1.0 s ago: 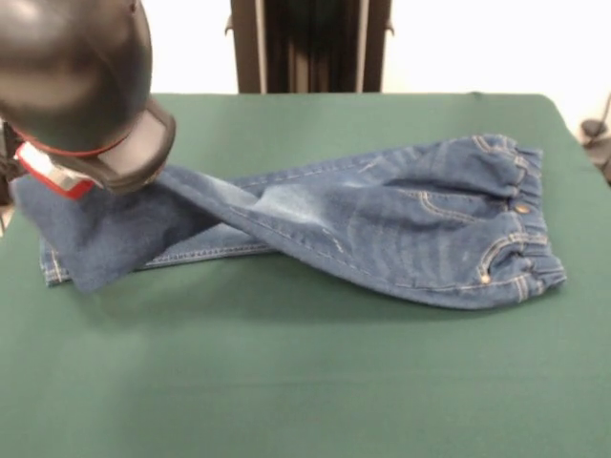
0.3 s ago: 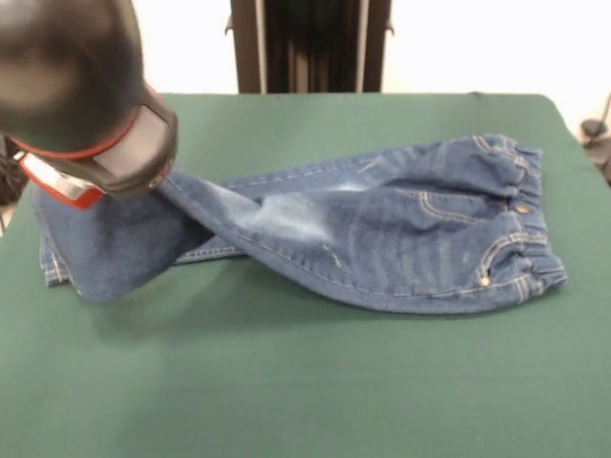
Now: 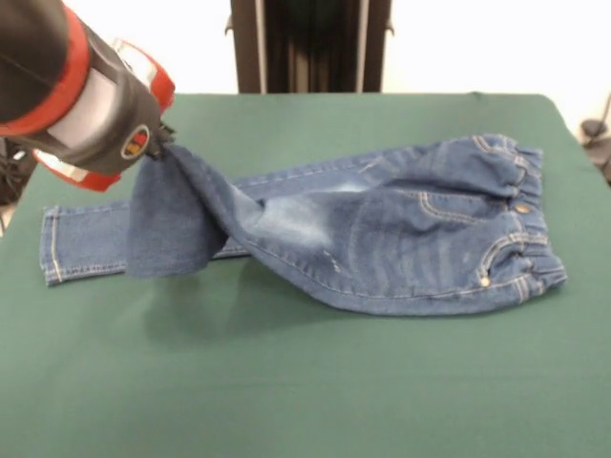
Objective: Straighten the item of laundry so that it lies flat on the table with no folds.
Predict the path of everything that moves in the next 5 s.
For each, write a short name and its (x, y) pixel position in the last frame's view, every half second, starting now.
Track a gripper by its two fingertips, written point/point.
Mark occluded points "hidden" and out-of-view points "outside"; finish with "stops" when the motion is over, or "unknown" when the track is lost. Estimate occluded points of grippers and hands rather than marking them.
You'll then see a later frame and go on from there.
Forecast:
blue jeans: (325, 224) (328, 223) (321, 222) (277, 223) (207, 234) (163, 244) (160, 251) (158, 260) stops
red and black robot gripper: (158, 156)/(174, 138) (185, 146)/(199, 126) (160, 147)/(175, 126) (53, 179)/(69, 162) outside outside outside outside outside outside (0, 361)/(0, 320)

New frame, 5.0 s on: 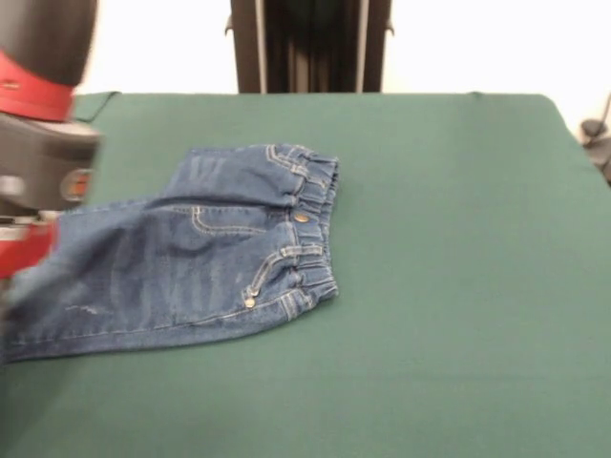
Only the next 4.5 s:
red and black robot gripper: (0, 361)/(0, 320) (89, 343)/(127, 306) (47, 296)/(92, 261) (58, 242)/(107, 207) (89, 212)/(143, 178) (107, 210)/(159, 175) (147, 223)/(192, 187) (210, 223)/(244, 185) (245, 199)/(276, 163) (251, 183)/(281, 150)

